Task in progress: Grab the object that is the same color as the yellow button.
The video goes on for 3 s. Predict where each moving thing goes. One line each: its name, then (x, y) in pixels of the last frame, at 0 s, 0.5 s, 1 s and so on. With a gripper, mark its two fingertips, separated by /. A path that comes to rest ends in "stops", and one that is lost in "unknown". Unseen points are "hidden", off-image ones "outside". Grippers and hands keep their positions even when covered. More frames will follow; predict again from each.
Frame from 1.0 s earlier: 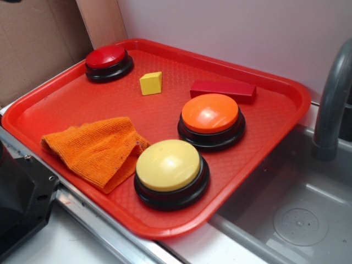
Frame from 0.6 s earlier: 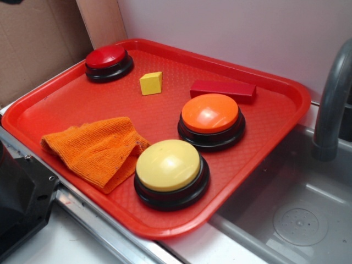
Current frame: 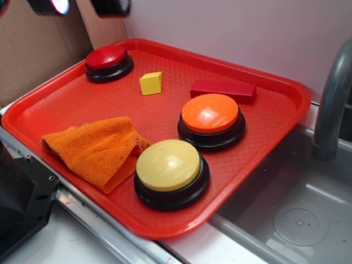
yellow wedge block: (151, 83) (151, 83) (152, 83) (152, 83) (152, 82) (142, 64) (131, 45)
robot's right gripper: (66, 15)/(113, 15) (104, 52)/(149, 49) (116, 69)/(156, 66) (128, 85)/(166, 82) (144, 86)/(181, 82) (141, 91)/(171, 90) (134, 69)/(162, 73)

